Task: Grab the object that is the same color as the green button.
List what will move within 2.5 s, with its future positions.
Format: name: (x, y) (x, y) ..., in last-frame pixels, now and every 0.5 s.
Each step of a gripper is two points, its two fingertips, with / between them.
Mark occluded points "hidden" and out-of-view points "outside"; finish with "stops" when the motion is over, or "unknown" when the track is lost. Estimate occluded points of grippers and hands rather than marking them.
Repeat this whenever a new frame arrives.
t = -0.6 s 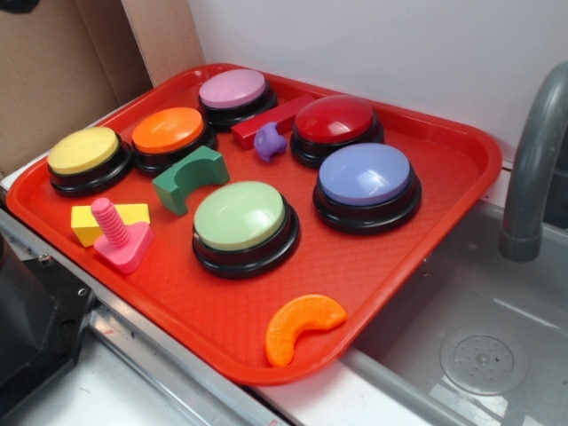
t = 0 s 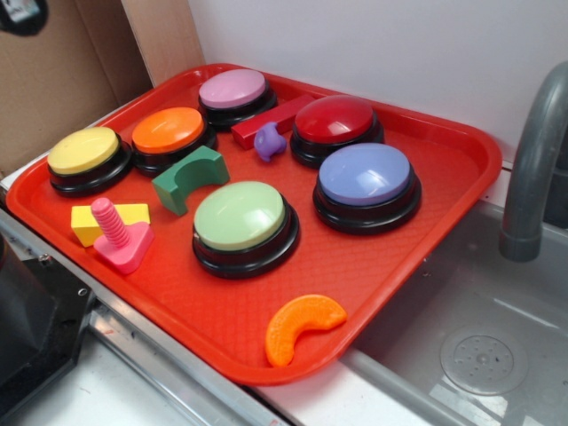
robot's right gripper: outside/(37, 26) (48, 72)/(108, 72) (99, 139)/(164, 133) (139, 182)/(203, 173) (157, 201)/(218, 191) (172, 202)/(208, 197)

